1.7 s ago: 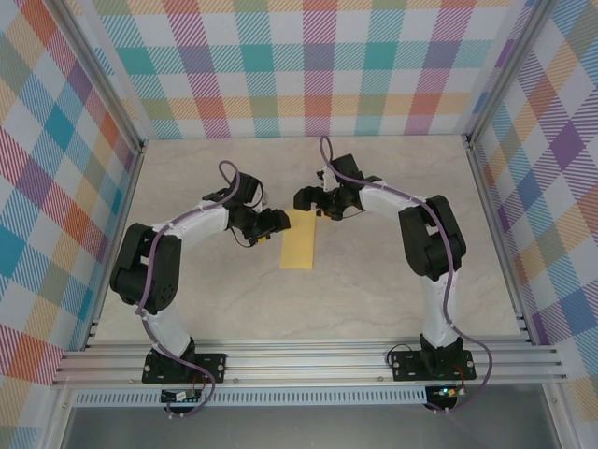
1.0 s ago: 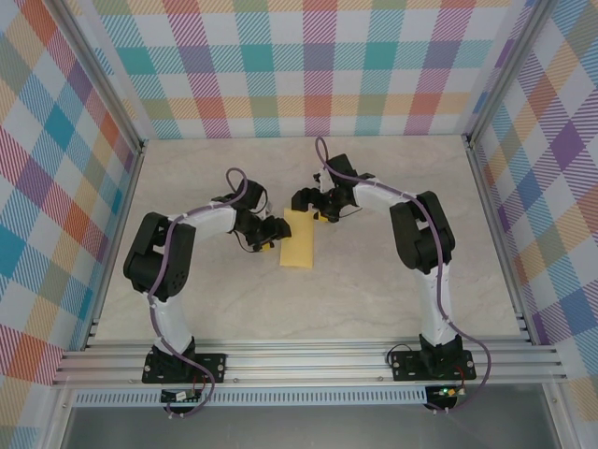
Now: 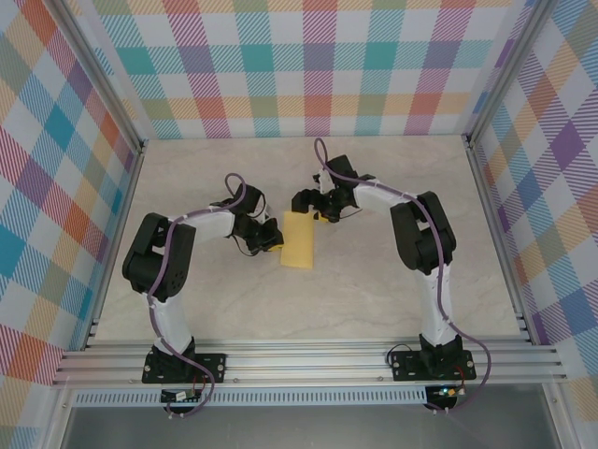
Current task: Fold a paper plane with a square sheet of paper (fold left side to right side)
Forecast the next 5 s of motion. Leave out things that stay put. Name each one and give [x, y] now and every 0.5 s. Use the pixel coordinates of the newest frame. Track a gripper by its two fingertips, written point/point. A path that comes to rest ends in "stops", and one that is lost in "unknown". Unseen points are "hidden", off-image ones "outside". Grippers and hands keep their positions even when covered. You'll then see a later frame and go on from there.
robot's left gripper: [283, 245]/[283, 245] [281, 242]/[281, 242] [281, 242]/[281, 242] [282, 243]/[282, 243] [276, 245]/[283, 241] [287, 220]/[295, 216] [300, 232]/[305, 230] stops
robot's right gripper: [292, 212]/[313, 218] [303, 241]/[325, 232] [284, 281]/[299, 258] [278, 264]/[286, 251] [286, 263]/[286, 263] [288, 266]/[288, 266] [290, 266]/[290, 266] [291, 257]/[291, 257] [296, 256]/[296, 256] [301, 250]/[301, 250] [304, 251]/[304, 251]

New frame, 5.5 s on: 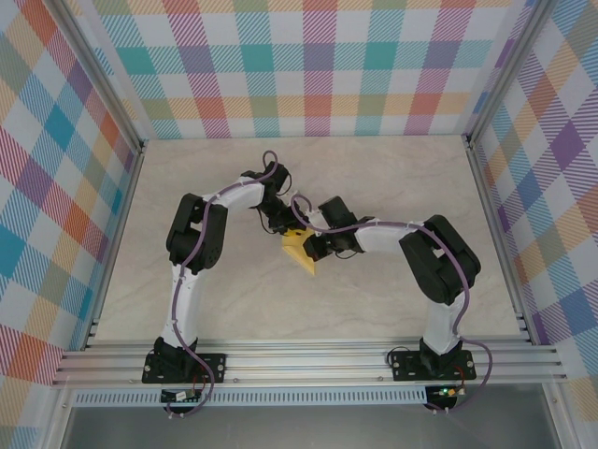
robot's left gripper: [301, 235]/[306, 233] [301, 235]/[305, 233] [301, 235]/[305, 234] [301, 235]/[305, 234] [301, 235]/[305, 234] [301, 235]/[305, 234] [301, 235]/[305, 234] [301, 230]/[309, 228] [288, 225]/[293, 223] [298, 237]/[301, 235] [296, 251]/[299, 250]

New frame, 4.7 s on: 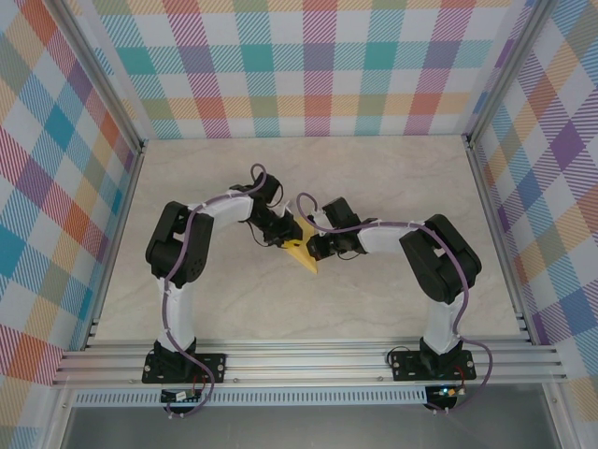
robot's right gripper: [309, 251]/[309, 251] [309, 251]/[309, 251] [310, 248]/[313, 247] [301, 264]/[304, 263] [304, 273]/[308, 272] [303, 275]/[307, 274] [304, 276]/[307, 275] [309, 267]/[310, 267] stops

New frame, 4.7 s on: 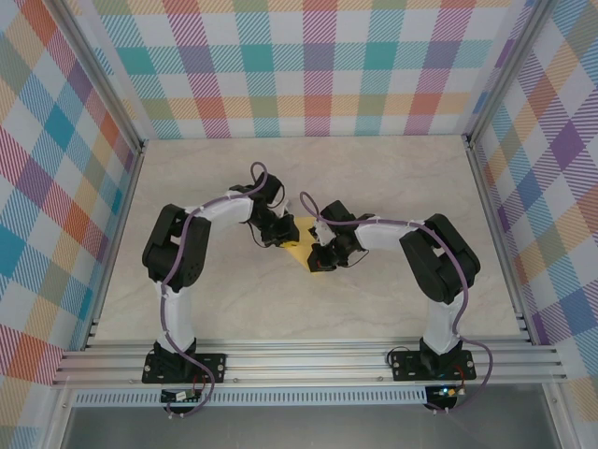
robot's left gripper: [296, 245]/[298, 244] [305, 256]/[305, 256] [305, 259]/[305, 259] [304, 258]/[304, 258] [301, 256]/[301, 256] [287, 242]/[287, 242] [273, 231]/[276, 230] [300, 248]/[301, 248] [307, 260]/[307, 260] [307, 261]/[307, 261] [291, 244]/[291, 244]

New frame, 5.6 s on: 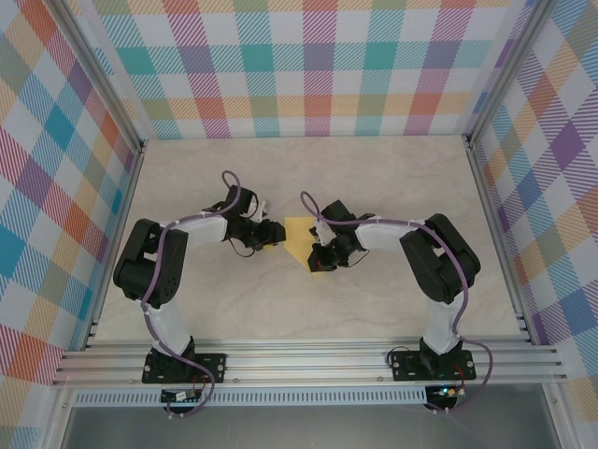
robot's left gripper: [278, 243]/[286, 239] [277, 249]/[287, 245] [286, 250]/[295, 245] [285, 250]/[296, 245] [287, 249]/[295, 245] [289, 247]/[296, 244] [291, 242]/[298, 239] [294, 236]/[300, 232] [293, 237]/[300, 233] [284, 233]/[295, 226] [282, 240]/[288, 235]
robot's right gripper: [311, 272]/[311, 272] [313, 270]/[317, 270] [315, 263]/[323, 262] [319, 257]/[329, 255] [315, 262]/[325, 259] [299, 270]/[311, 264] [301, 265]/[313, 258] [303, 264]/[315, 257] [306, 262]/[313, 257] [308, 264]/[311, 262] [309, 265]/[311, 264]

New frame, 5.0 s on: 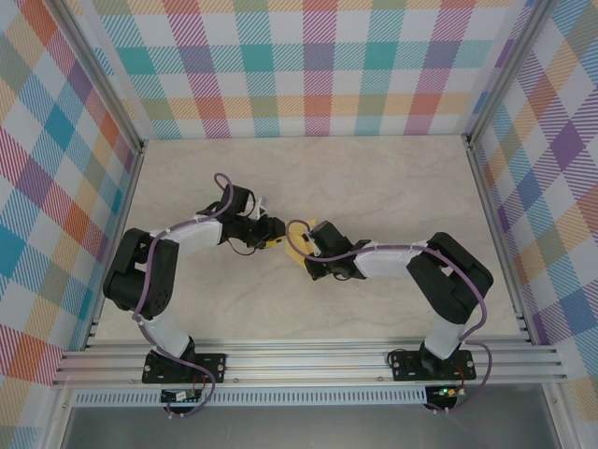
robot's left gripper: [282, 240]/[288, 235] [294, 250]/[300, 246] stops
robot's right gripper: [309, 265]/[311, 264] [309, 265]/[311, 264] [307, 265]/[312, 263] [309, 265]/[315, 263] [311, 255]/[319, 254] [305, 240]/[312, 241] [304, 240]/[310, 241] [308, 240]/[313, 242] [306, 244]/[310, 245] [307, 244]/[307, 244] [311, 243]/[311, 243]

